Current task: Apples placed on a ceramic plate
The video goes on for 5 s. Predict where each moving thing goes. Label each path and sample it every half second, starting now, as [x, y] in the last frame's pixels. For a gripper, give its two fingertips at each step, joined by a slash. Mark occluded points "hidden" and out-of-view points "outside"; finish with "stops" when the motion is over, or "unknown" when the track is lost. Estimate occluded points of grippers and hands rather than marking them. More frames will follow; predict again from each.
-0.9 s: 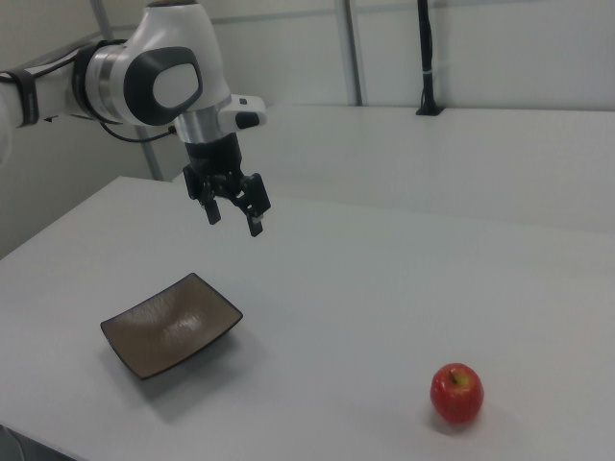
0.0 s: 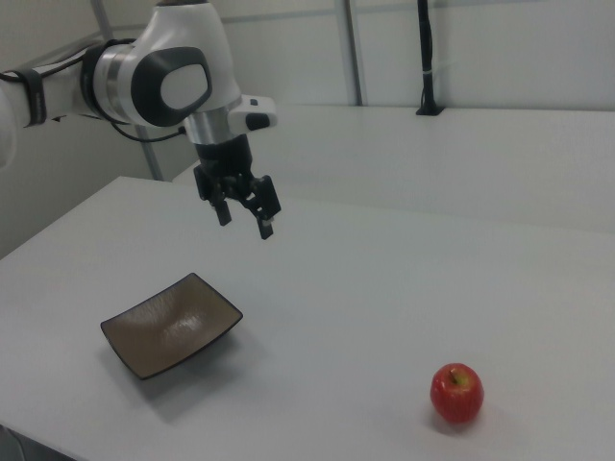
red apple: [456, 393] [456, 393] [456, 393] [457, 393] [458, 393] [444, 376] [397, 322] [349, 268] [246, 260] [201, 280] [168, 307]
gripper: [265, 236]/[227, 224] [346, 259]/[309, 239] [454, 340]/[415, 313] [477, 390]/[437, 363] [479, 401]/[446, 381] [480, 396]/[449, 378] [472, 336]/[445, 320] [366, 270]/[344, 258] [258, 258]/[236, 251] [190, 278]/[166, 276] [174, 306]/[149, 305]

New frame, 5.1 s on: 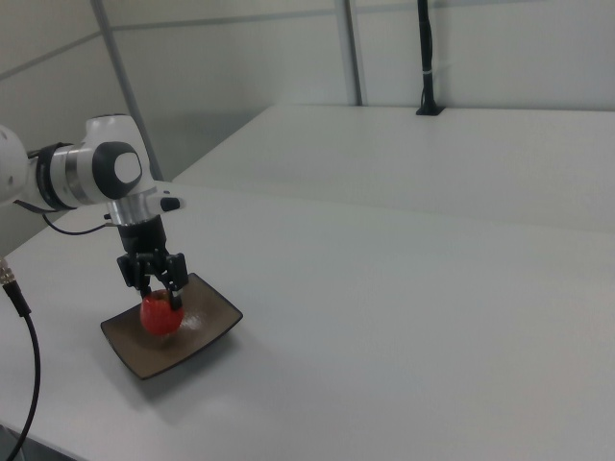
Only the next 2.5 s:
red apple: [161, 312] [165, 322] stops
gripper: [177, 308]/[152, 307] [186, 305]/[152, 303] [207, 282]/[174, 278] [261, 226]/[231, 215] [274, 230]/[243, 212] [267, 248]/[234, 232]

